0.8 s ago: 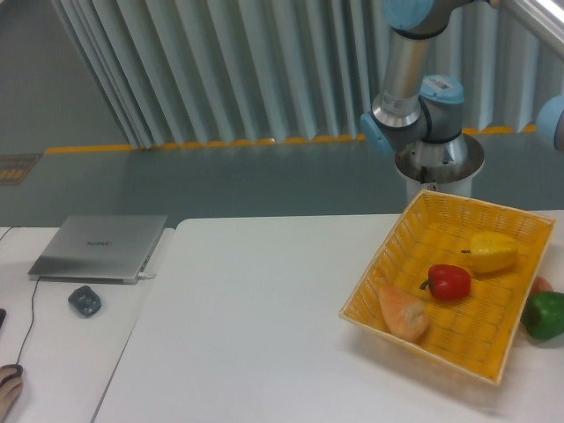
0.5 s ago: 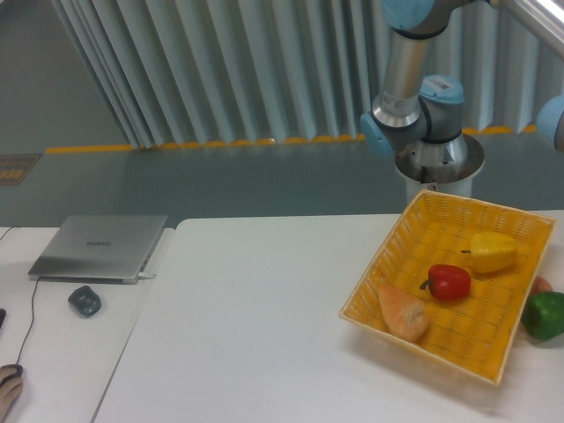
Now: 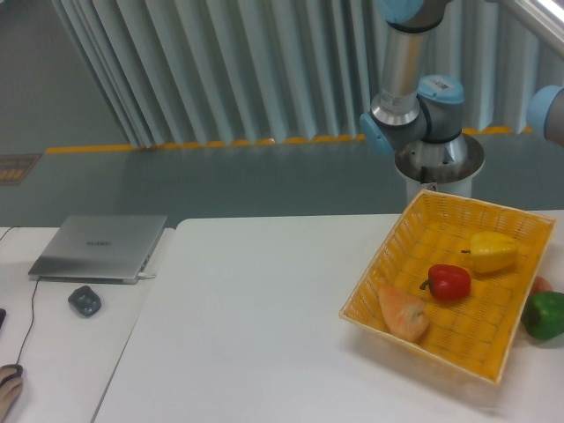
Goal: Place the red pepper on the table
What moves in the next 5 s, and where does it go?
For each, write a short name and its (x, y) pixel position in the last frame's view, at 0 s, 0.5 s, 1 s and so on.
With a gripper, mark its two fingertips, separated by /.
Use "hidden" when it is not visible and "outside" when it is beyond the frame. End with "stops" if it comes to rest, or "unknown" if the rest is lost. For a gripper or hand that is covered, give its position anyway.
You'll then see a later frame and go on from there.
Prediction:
red pepper: (449, 282) (449, 282) (449, 282) (449, 282) (449, 282) (449, 283) (451, 285) (453, 288) (478, 276) (493, 268) hidden
gripper: outside outside/(545, 255) (517, 281)/(484, 251) (465, 278)/(438, 248) (456, 288)/(435, 256) (455, 290)/(437, 257) (460, 297)/(441, 263) (462, 294)/(454, 280) (470, 281)/(463, 272) (550, 266)/(541, 256) outside

